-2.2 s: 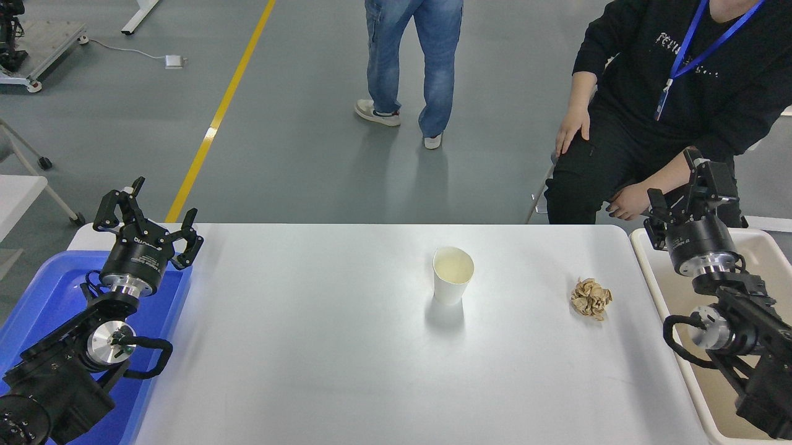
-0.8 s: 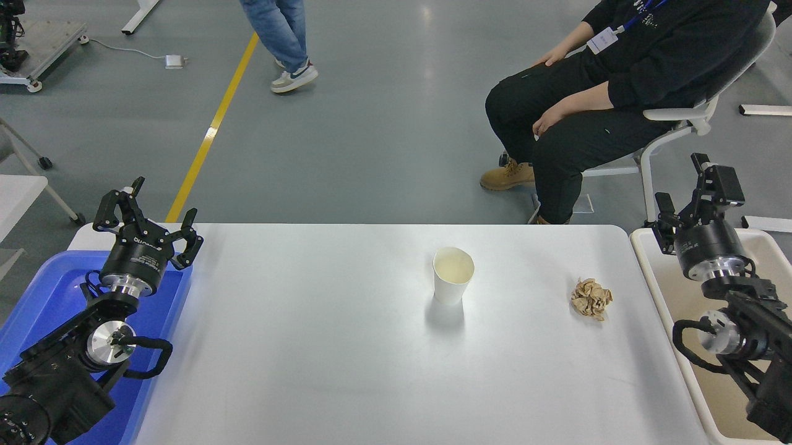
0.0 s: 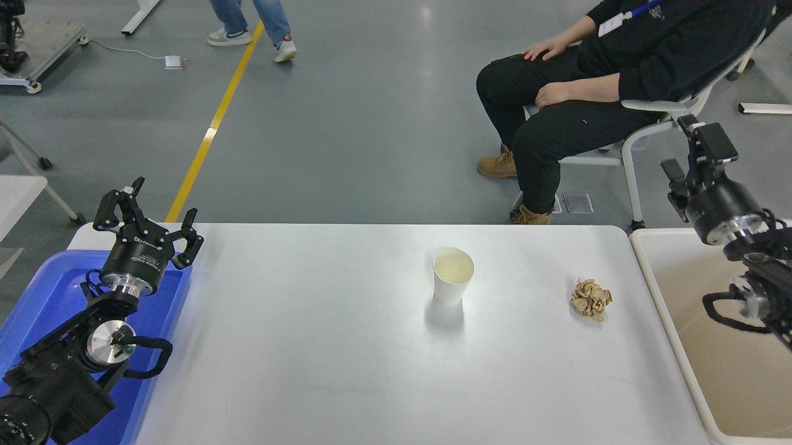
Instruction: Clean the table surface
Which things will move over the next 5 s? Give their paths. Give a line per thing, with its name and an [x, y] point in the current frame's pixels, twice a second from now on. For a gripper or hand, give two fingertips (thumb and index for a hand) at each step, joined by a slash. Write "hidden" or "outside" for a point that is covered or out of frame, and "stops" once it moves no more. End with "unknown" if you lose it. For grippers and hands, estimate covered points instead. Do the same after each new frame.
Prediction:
white paper cup: [452, 274] [452, 274] [452, 274] [452, 274] [452, 274] [452, 274] [452, 274] [455, 277] [457, 282] [456, 282] [474, 239]
robot's right gripper: [688, 117]/[670, 156] [592, 128]/[612, 152] [502, 191]/[535, 184] [442, 243]/[473, 222] [446, 271]/[476, 248] [456, 278]/[484, 257] [452, 280]/[480, 260] [456, 284]/[476, 269] [467, 290]/[467, 290] [463, 285]/[463, 285] [477, 240]/[477, 240]

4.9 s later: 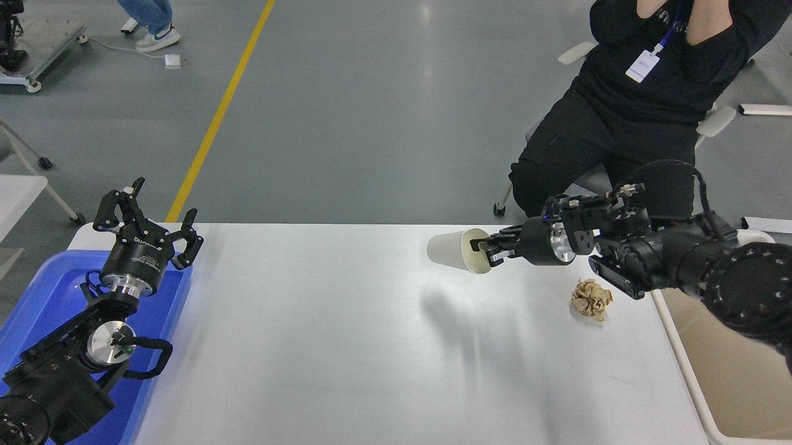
white paper cup: [460, 250] [532, 196] [676, 159] [782, 187] hidden [777, 306] [742, 337] hidden hidden hidden hidden
robot's right gripper: [468, 252]/[468, 252] [545, 192]/[545, 192] [688, 163]/[688, 163] outside outside [782, 326]/[782, 326] [741, 338]/[759, 352] [748, 299]/[790, 334] outside outside/[783, 33] outside/[701, 48]

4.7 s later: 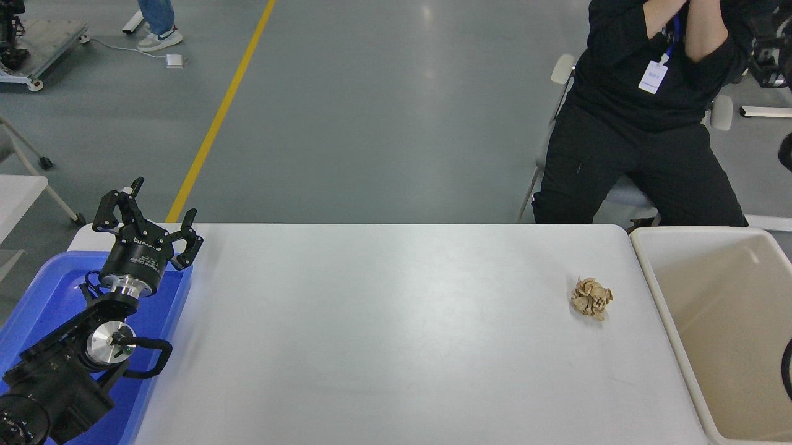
robot's right gripper: outside/[759, 4] [714, 47]/[663, 96] [665, 125]/[620, 164] [660, 141]/[616, 178] [704, 129]/[652, 164] [757, 94]/[713, 141] [698, 146]/[720, 182] [632, 215]/[672, 218] [589, 270]/[626, 260] [575, 294]/[612, 282] [565, 294]/[602, 280]

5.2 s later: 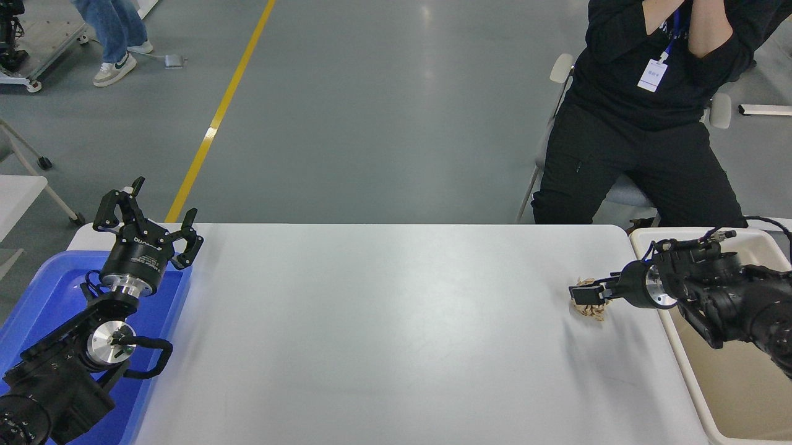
crumpled brown paper ball: [590, 298] [590, 298] [590, 297] [588, 294] [587, 290] [585, 264] [609, 199] [683, 115] [783, 84] hidden hidden
robot's right gripper: [568, 294]/[605, 280] [568, 300]/[605, 286] [563, 302]/[600, 290] [571, 305]/[586, 300] [584, 299]/[584, 299] [580, 270]/[580, 270] [604, 202]/[604, 202] [676, 106]/[676, 106] outside outside outside

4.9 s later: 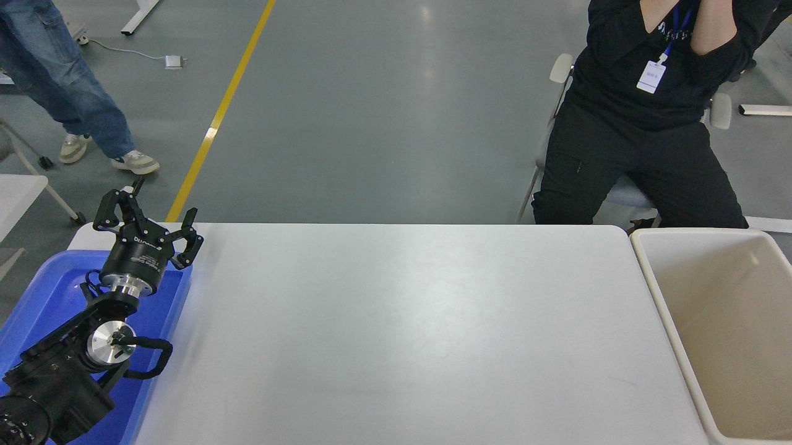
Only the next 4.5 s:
crumpled brown paper ball: hidden [763, 320] [740, 326] [746, 323] hidden hidden hidden hidden hidden hidden
left hand: outside outside outside outside outside outside [608, 135]/[599, 148] [605, 133]/[597, 146] [599, 129]/[591, 141] [595, 126]/[587, 137]
right hand: outside outside outside outside outside [707, 2]/[718, 0] [682, 99]/[685, 108] [667, 154]/[666, 171] [671, 149]/[670, 164] [674, 145]/[673, 158]
robot's right gripper: outside [759, 322]/[759, 322] [736, 328]/[737, 329] [732, 305]/[766, 343] [745, 286]/[778, 325] outside outside outside/[690, 29] [677, 104]/[629, 142] [660, 148]/[615, 181]

